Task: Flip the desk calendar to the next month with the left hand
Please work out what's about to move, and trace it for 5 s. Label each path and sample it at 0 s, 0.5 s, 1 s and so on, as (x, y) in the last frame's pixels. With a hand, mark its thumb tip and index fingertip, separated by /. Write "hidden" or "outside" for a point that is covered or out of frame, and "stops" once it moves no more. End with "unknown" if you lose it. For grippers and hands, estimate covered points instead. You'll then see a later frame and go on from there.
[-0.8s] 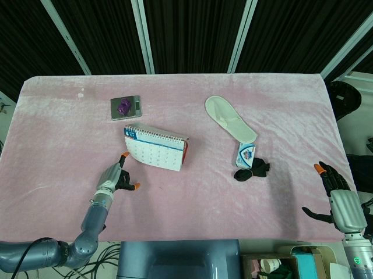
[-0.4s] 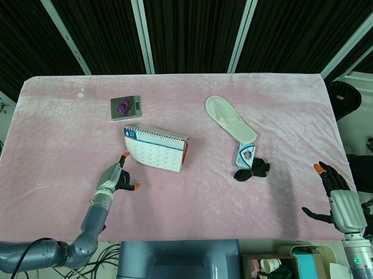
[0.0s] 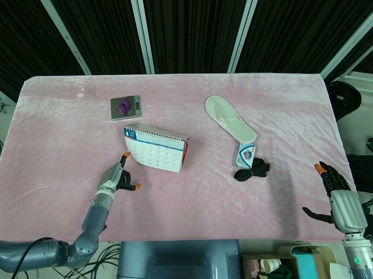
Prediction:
spiral-bound desk calendar: (156, 146) (156, 146) (156, 147) (157, 147) (156, 144) (156, 140) (158, 130) (158, 138) (157, 143) stops
left robot hand: (140, 184)/(130, 153) (140, 184)/(130, 153) (146, 186)/(135, 153) (153, 188)/(144, 152) (155, 181)/(158, 143) (155, 168)/(164, 130) (153, 157)/(163, 118) (151, 153)/(160, 114) (152, 150)/(160, 110) (148, 150)/(154, 108) (125, 163)/(128, 120)

